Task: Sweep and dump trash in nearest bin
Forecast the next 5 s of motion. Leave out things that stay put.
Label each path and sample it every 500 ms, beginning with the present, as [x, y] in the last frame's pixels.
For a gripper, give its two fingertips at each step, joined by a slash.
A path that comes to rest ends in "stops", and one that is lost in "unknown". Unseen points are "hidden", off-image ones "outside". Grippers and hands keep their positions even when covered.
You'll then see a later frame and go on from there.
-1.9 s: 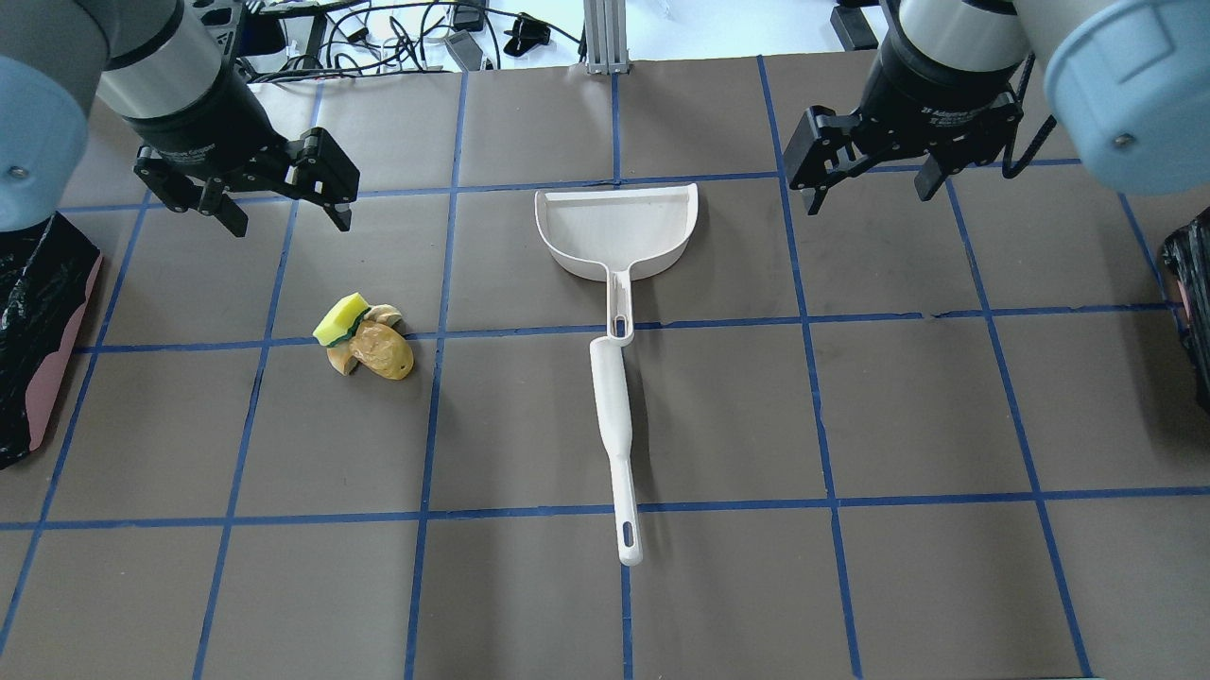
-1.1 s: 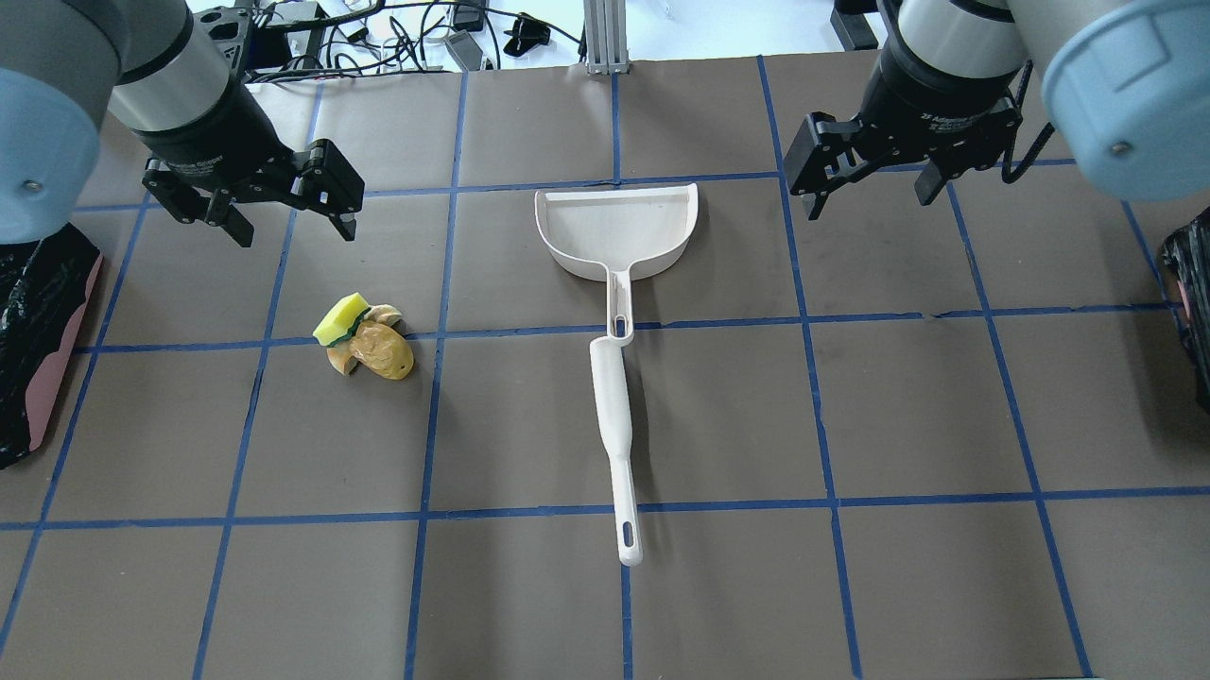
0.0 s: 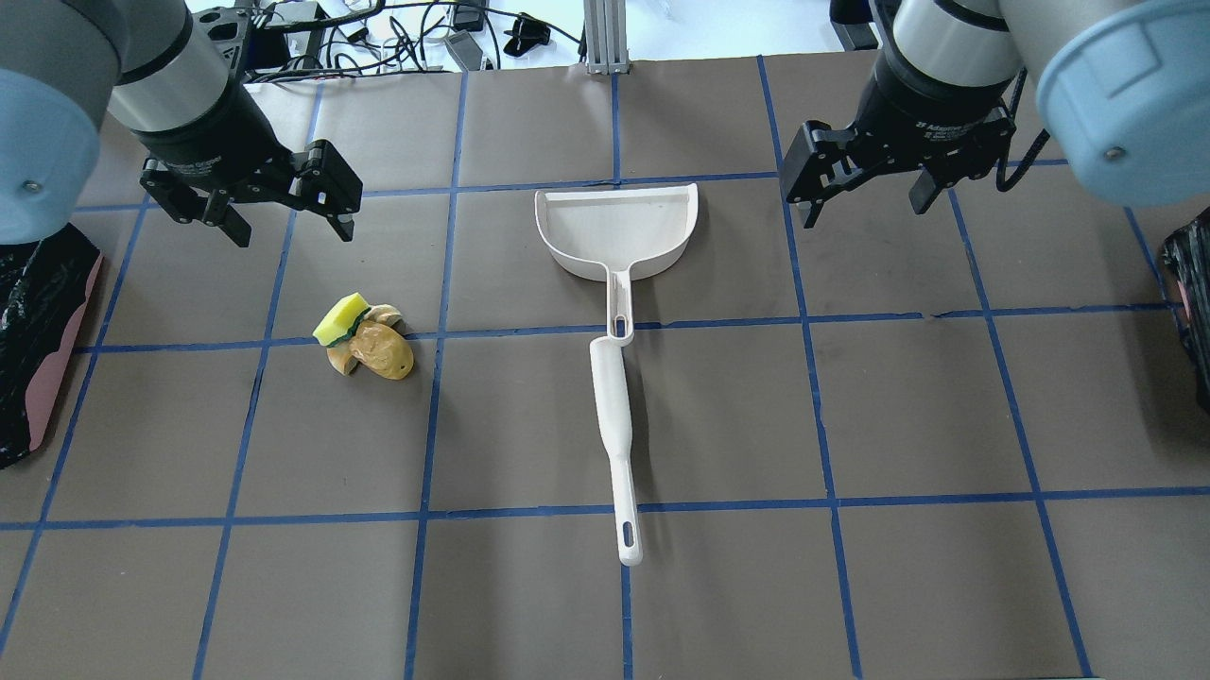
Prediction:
robot's left gripper: [254, 241]/[348, 235] [253, 241]/[347, 236] [256, 242]/[350, 236] [247, 239]/[340, 232] [258, 216]/[345, 208] [361, 176]/[443, 171] [481, 194]/[555, 195] [547, 235]/[617, 241] [576, 273]/[644, 283] [589, 298]/[653, 308] [595, 309]/[648, 316]
robot's right gripper: [809, 218]/[911, 207] [809, 228]/[911, 215] [786, 259]/[886, 242] [668, 405]/[759, 379] [619, 502]/[700, 483] [591, 526]/[667, 504] [589, 534]/[658, 513] [612, 535]/[641, 527] [615, 533]/[637, 526] [616, 535]/[639, 531] [617, 539]/[641, 538]

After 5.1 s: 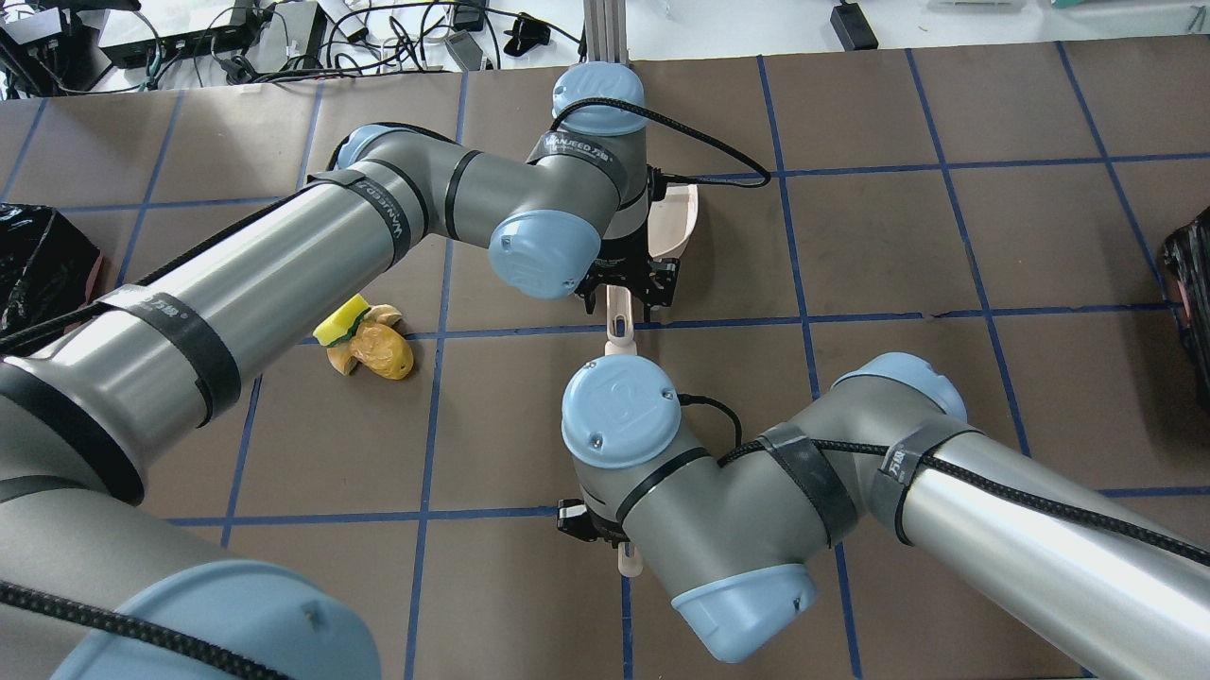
white dustpan: [616, 242] [629, 238] [641, 228] [566, 148] [358, 113] [205, 172] [158, 270] [180, 310] [207, 314] [231, 305] [243, 300]
white hand brush: [624, 450] [630, 456] [635, 464] [639, 456] [559, 436] [454, 416] [415, 407] [386, 413] [356, 418] [336, 411] [313, 399]
yellow sponge: [340, 319] [340, 319] [340, 319] [340, 319] [340, 319] hidden [340, 319] [340, 319] [340, 319] [327, 310] [315, 288]
pale croissant: [359, 336] [359, 336] [359, 336] [359, 336] [359, 336] [359, 336] [359, 336] [359, 336] [359, 336] [333, 321] [328, 308]
robot's left gripper: [595, 310]/[648, 318] [604, 314]/[640, 319] [605, 295]/[631, 298] [506, 208]/[532, 214] [255, 155]/[277, 167] [65, 202]/[75, 220] [12, 265]/[9, 287] [53, 287]/[44, 309] [85, 288]/[76, 310] [114, 282]/[105, 303] [132, 274]/[124, 295]
robot's right gripper: [617, 539]/[641, 538] [612, 540]/[636, 542] [601, 549]/[624, 556] [580, 532]/[601, 545] [500, 507]/[519, 521] [425, 489]/[442, 503] [388, 484]/[403, 499] [348, 489]/[364, 503] [299, 485]/[315, 498] [284, 488]/[301, 500] [256, 477]/[276, 486]

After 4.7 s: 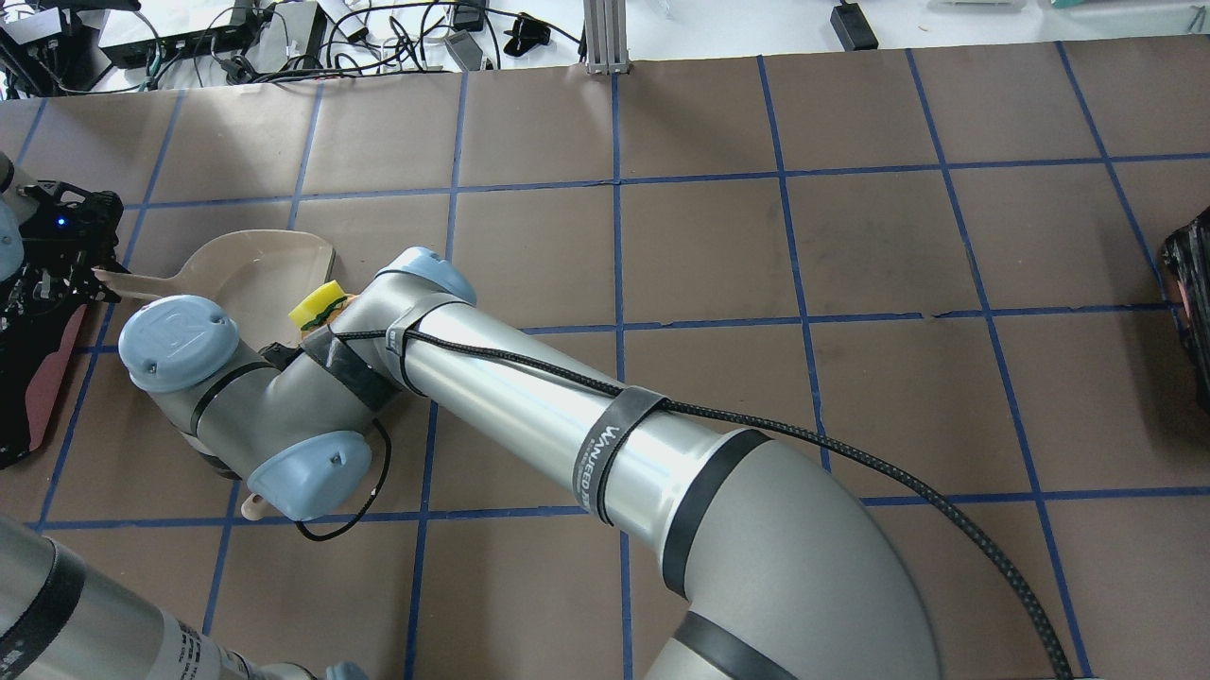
white dustpan: [242, 300] [245, 299] [246, 298] [246, 298] [246, 298] [243, 298] [240, 298] [242, 298] [246, 299] [243, 286] [221, 243]
white hand brush: [327, 406] [301, 394] [294, 389] [298, 389] [302, 389] [303, 357] [294, 321] [296, 306] [319, 306] [389, 329] [511, 378]
yellow sponge: [318, 304] [312, 276] [308, 266] [306, 268] [303, 270] hidden hidden hidden hidden hidden [246, 233]
golden-brown bread roll: hidden [282, 310] hidden hidden hidden hidden [231, 325] [232, 325] [235, 324] [237, 310] [218, 273]
pale croissant: [333, 321] [323, 298] [317, 285] [312, 278] [307, 271] hidden hidden hidden hidden [251, 259] [225, 217]
robot's left gripper: [125, 276]/[117, 297] [133, 274]/[125, 295] [134, 274]/[126, 294] [134, 273]/[126, 294] [134, 273]/[126, 294] [134, 273]/[126, 294] [134, 274]/[126, 294] [136, 274]/[128, 295] [139, 271]/[131, 292] [135, 264]/[128, 285] [118, 245]/[116, 266]
robot's right gripper: [270, 484]/[288, 494] [256, 474]/[278, 479] [274, 459]/[296, 457] [278, 455]/[301, 453] [264, 473]/[286, 479] [277, 438]/[298, 445] [266, 397]/[286, 403] [304, 389]/[325, 385] [323, 391]/[345, 386] [392, 418]/[414, 413] [520, 462]/[542, 458]

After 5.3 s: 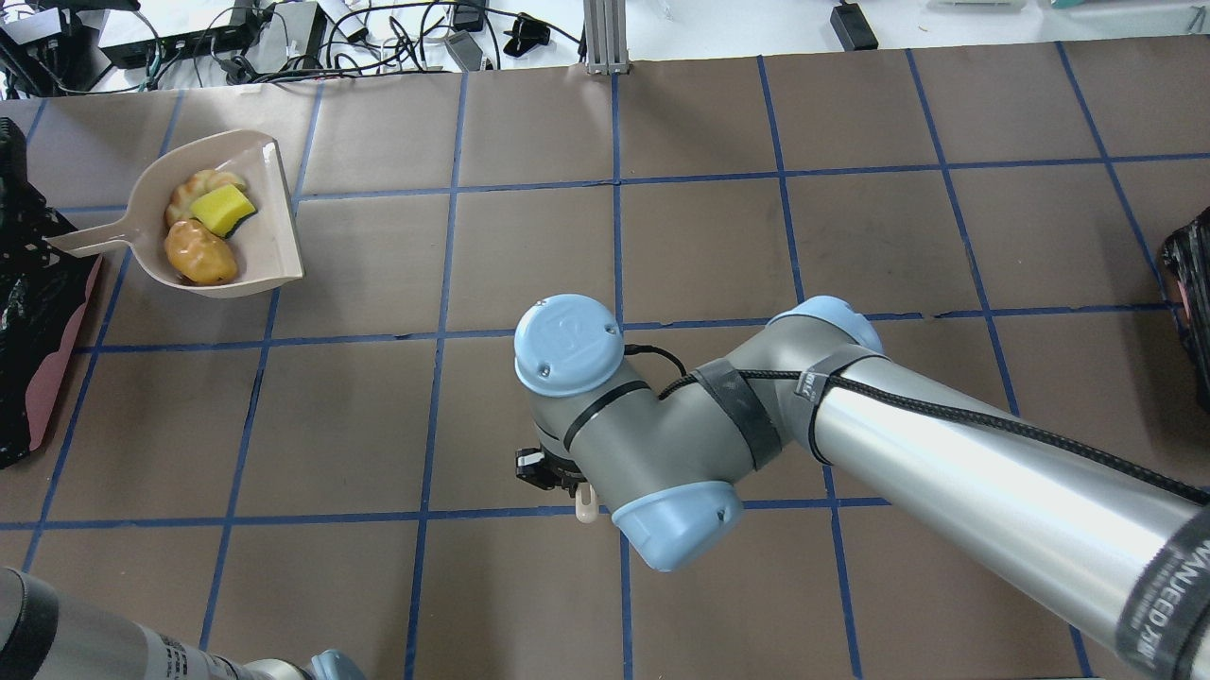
white hand brush: [577, 406] [591, 423] [605, 439] [613, 448] [610, 449] [612, 450] stops
robot's left gripper: [71, 242]/[73, 263] outside outside outside outside outside outside outside outside outside outside
robot's right gripper: [574, 490]/[597, 488] [605, 523]/[628, 523] [610, 530]/[634, 531] [610, 532]/[633, 532] [609, 533]/[632, 533] [604, 534]/[627, 535] [600, 534]/[633, 536] [573, 516]/[651, 522] [537, 440]/[626, 447] [534, 380]/[644, 376] [680, 261]/[791, 251]

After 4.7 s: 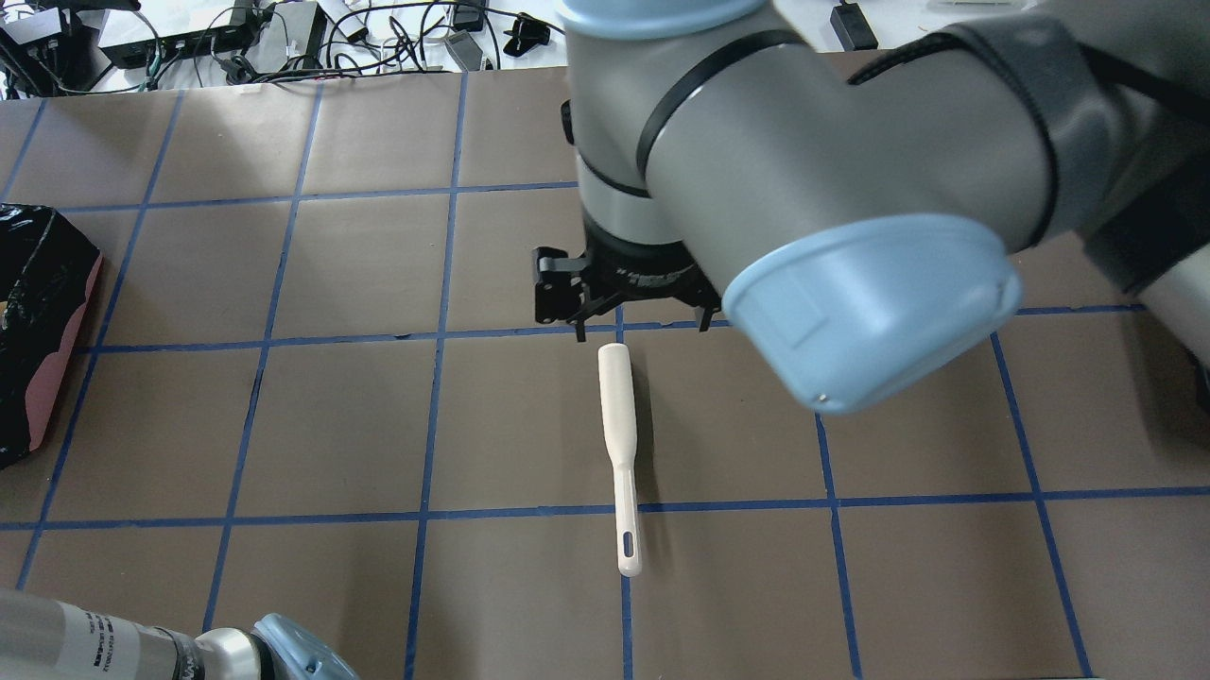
white dustpan: hidden [4, 189] [82, 151] [209, 89] [344, 75] [489, 136] [576, 188] [609, 213] [621, 230] [617, 240] [618, 243]
robot's left gripper: outside outside outside [81, 107]/[104, 127] [270, 149]/[296, 156] [424, 208]/[450, 214] [517, 246]/[543, 253] [563, 272]/[589, 276] [582, 292]/[607, 296] [585, 302]/[610, 305] [592, 305]/[618, 307]
robot's right gripper: [583, 333]/[693, 325] [763, 220]/[874, 207] [826, 193]/[939, 185] [820, 198]/[931, 193] [820, 204]/[930, 199] stops

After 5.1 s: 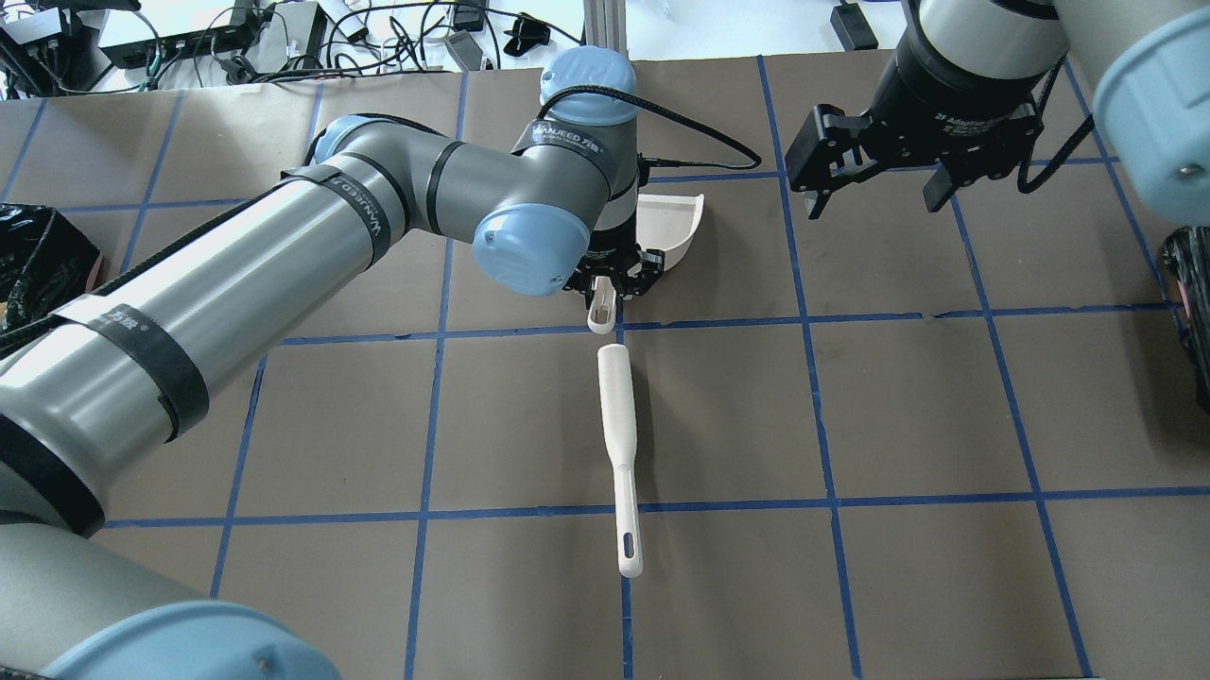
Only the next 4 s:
robot's left gripper: [594, 305]/[620, 307] [591, 305]/[639, 308] [570, 282]/[643, 287] [442, 212]/[516, 203] [261, 158]/[344, 145] [181, 178]/[272, 159] [204, 213]/[302, 205] [229, 219]/[326, 222] [230, 220]/[327, 223]

